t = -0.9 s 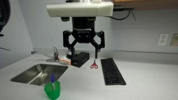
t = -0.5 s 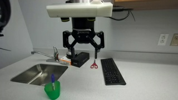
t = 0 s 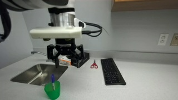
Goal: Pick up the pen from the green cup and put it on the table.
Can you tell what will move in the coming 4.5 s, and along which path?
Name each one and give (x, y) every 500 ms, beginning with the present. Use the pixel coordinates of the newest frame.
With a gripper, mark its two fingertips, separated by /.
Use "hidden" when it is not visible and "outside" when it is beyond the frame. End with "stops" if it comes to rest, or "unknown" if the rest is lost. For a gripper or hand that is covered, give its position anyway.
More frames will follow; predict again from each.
pen with blue cap: (53, 84) (53, 84) (53, 84) (53, 84) (53, 84) (53, 84) (56, 77) (64, 70) (70, 79) (69, 86)
black two-finger gripper: (57, 68)/(78, 68) (48, 72)/(67, 70) (45, 76)/(64, 74) (43, 80)/(61, 77) (45, 82)/(57, 80) (50, 80)/(55, 79) (54, 71)/(57, 71) (63, 63)/(65, 63) (70, 72)/(72, 72) (72, 77)/(77, 77)

